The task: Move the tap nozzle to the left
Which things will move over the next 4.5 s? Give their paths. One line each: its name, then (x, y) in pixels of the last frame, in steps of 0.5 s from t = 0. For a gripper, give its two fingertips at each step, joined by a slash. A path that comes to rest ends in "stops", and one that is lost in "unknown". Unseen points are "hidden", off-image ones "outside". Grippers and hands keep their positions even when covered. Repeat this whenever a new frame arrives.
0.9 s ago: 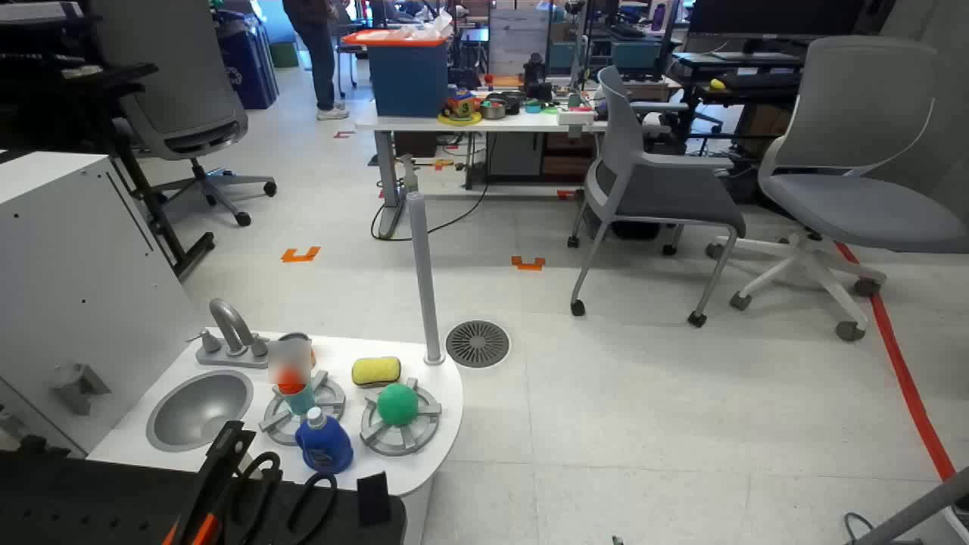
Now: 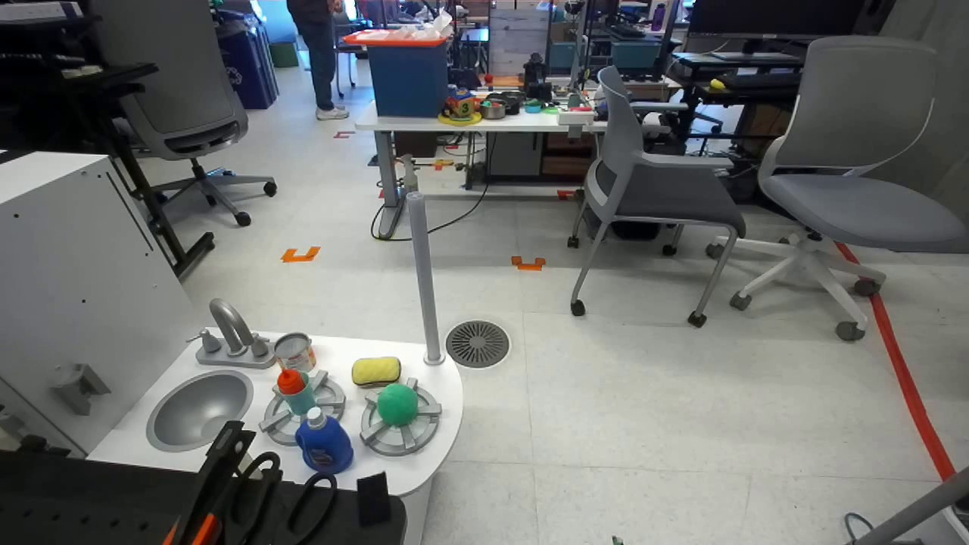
gripper: outside (121, 117)/(31, 116) (213, 242)/(147, 246) (271, 292)/(218, 307) (257, 314)/(206, 335) (251, 329)/(201, 354) (248, 332)/(199, 362) (240, 334)/(190, 366) (176, 358)/(115, 392) (167, 367)/(98, 392)

